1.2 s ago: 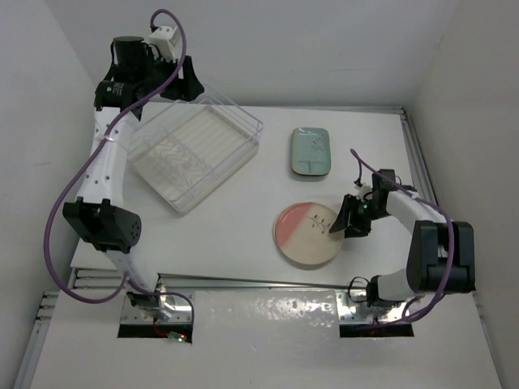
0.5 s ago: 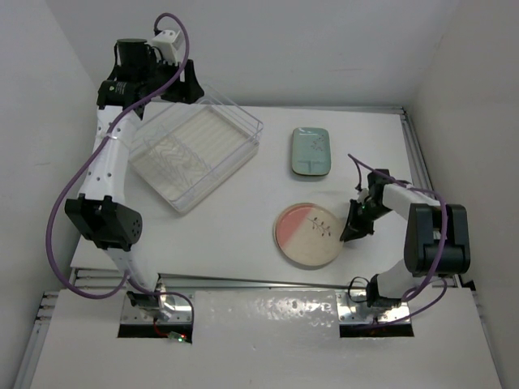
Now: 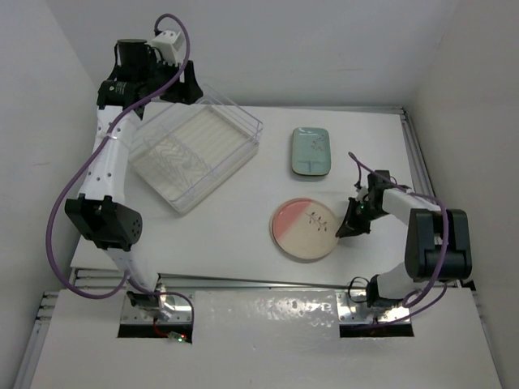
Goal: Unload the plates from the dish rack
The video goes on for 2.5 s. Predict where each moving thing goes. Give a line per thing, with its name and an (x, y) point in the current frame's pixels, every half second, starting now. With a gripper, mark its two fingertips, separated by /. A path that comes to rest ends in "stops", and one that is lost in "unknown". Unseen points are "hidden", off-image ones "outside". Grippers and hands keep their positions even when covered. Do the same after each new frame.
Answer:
robot's left gripper: (183, 88)/(202, 93) (183, 88)/(202, 93) (183, 88)/(202, 93) (173, 87)/(195, 93) (72, 141)/(99, 136) (82, 136)/(109, 132)
robot's right gripper: (337, 235)/(338, 235) (334, 227)/(335, 227) (332, 229)/(336, 230) (330, 205)/(353, 212) (413, 175)/(442, 193) (422, 180)/(448, 201)

